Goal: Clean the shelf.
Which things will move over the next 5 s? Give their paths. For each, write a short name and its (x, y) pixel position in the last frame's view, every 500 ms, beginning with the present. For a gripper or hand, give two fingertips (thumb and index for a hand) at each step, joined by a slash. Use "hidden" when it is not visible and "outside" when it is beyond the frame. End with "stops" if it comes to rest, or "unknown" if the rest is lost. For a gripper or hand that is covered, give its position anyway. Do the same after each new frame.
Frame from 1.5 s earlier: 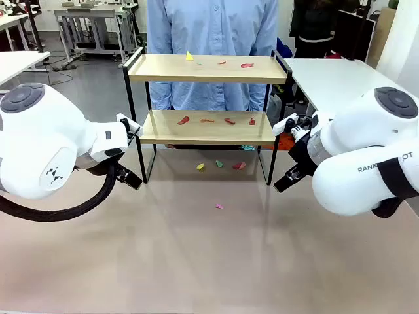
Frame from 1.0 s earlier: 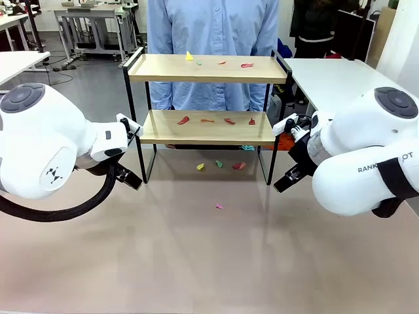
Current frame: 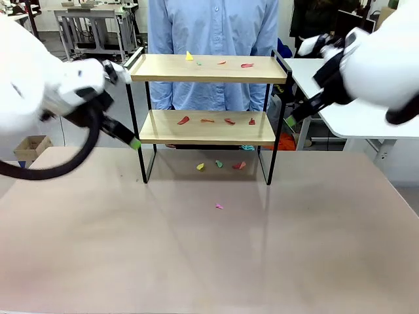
teal microfiber duster: (245, 140) (245, 140) (245, 140) (245, 140) (245, 140) (245, 140) (245, 140) (245, 140) (245, 140) hidden (275, 98)
robot's left gripper: (138, 148)/(118, 136) (91, 125)/(93, 112) (91, 132)/(97, 117) (88, 126)/(94, 112) (91, 120)/(98, 108) (83, 129)/(90, 113) (81, 128)/(90, 111) (78, 122)/(86, 106) stops
robot's right gripper: (311, 114)/(289, 124) (337, 109)/(329, 123) (339, 115)/(336, 131) (337, 111)/(334, 125) (330, 108)/(332, 118) (335, 113)/(340, 125) (339, 109)/(344, 122) stops

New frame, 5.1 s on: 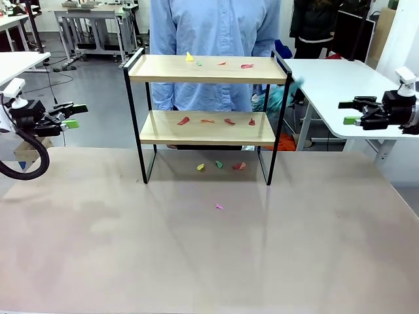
teal microfiber duster: (275, 98) (298, 88) (317, 80) (317, 84) (316, 84) (312, 82) (310, 81) stops
human hand on the right: (272, 96)/(278, 105) (295, 79)/(303, 86) (313, 67)/(324, 72) (312, 72)/(323, 76) (311, 72)/(322, 77) (307, 71)/(318, 75) stops
robot's right gripper: (339, 107)/(345, 120) (339, 107)/(345, 120) (339, 107)/(345, 120) (339, 107)/(345, 120) (359, 90)/(359, 102) (383, 62)/(369, 70) (374, 67)/(352, 73) (380, 66)/(358, 72) (372, 66)/(345, 72) (352, 80)/(324, 82) (351, 94)/(323, 96)

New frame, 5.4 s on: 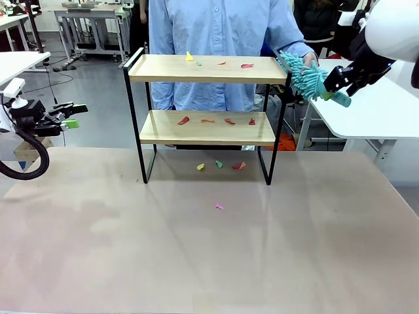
teal microfiber duster: (310, 79) (313, 79) (315, 79) (315, 79) (315, 80) (332, 99) (361, 130) (359, 182) (338, 209) (327, 215) (328, 215)
human hand on the right: (306, 67)/(318, 72) (304, 76)/(313, 83) (301, 85)/(309, 95) (296, 113)/(304, 118) outside outside outside outside outside outside outside
robot's right gripper: (342, 97)/(330, 99) (342, 96)/(334, 97) (345, 96)/(340, 97) (344, 98)/(339, 98) (344, 98)/(339, 98) (360, 103)/(356, 104) outside outside (402, 181)/(405, 184) stops

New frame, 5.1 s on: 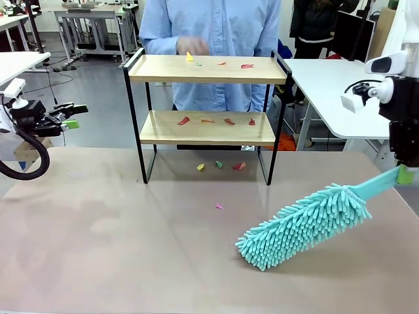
teal microfiber duster: (328, 215) (328, 215) (328, 215) (327, 214) (324, 212) (317, 206) (297, 185) (256, 118) (219, 64) (211, 55) (178, 10)
human hand on the left: (208, 52)/(206, 58) (221, 50)/(216, 52) (222, 45)/(217, 46) (221, 44)/(216, 46) (221, 50)/(216, 53) (222, 52)/(218, 55) (223, 49)/(219, 51) (223, 50)/(219, 53) stops
robot's right gripper: (402, 181)/(405, 184) (402, 181)/(405, 184) (402, 181)/(405, 184) (402, 181)/(405, 184) (397, 178)/(400, 181) (396, 178)/(399, 181) (381, 163)/(383, 166) (341, 111)/(341, 114) (279, 75)/(275, 75) (281, 75)/(277, 75) (208, 5)/(200, 4)

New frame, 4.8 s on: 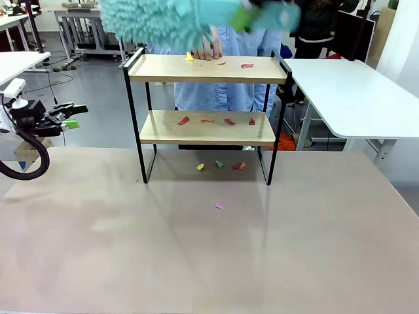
teal microfiber duster: (190, 16) (160, 3) (160, 24) (152, 42) (145, 60) (172, 61) (198, 62) (226, 62) (258, 60) (276, 58) (263, 29)
yellow paper scrap: (189, 57) (189, 57) (189, 57) (189, 57) (189, 57) hidden hidden hidden hidden (278, 164) (278, 164)
small orange-red paper scrap: (222, 63) (222, 63) (222, 63) (222, 63) (222, 63) hidden hidden hidden hidden (264, 117) (264, 117)
human hand on the left: (221, 55)/(217, 58) (224, 47)/(222, 50) outside outside outside outside outside outside outside outside outside
robot's right gripper: (242, 25)/(235, 25) (179, 15)/(171, 14) (164, 35)/(157, 34) (151, 57)/(144, 56) (144, 70)/(138, 69) (145, 75)/(139, 74) (171, 76)/(165, 75) (243, 78)/(237, 77) (291, 76)/(285, 74) (287, 77)/(281, 76) (284, 38)/(278, 36)

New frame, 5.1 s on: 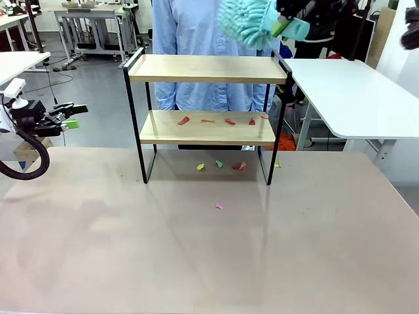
teal microfiber duster: (259, 22) (240, 87) (267, 166) (293, 209) (297, 219) stops
human hand on the right: outside outside outside outside outside outside (219, 148)/(225, 150) (213, 154)/(217, 159) stops
robot's right gripper: (282, 38)/(276, 35) (293, 95)/(288, 95) (341, 175)/(339, 177) (370, 216)/(370, 219) stops

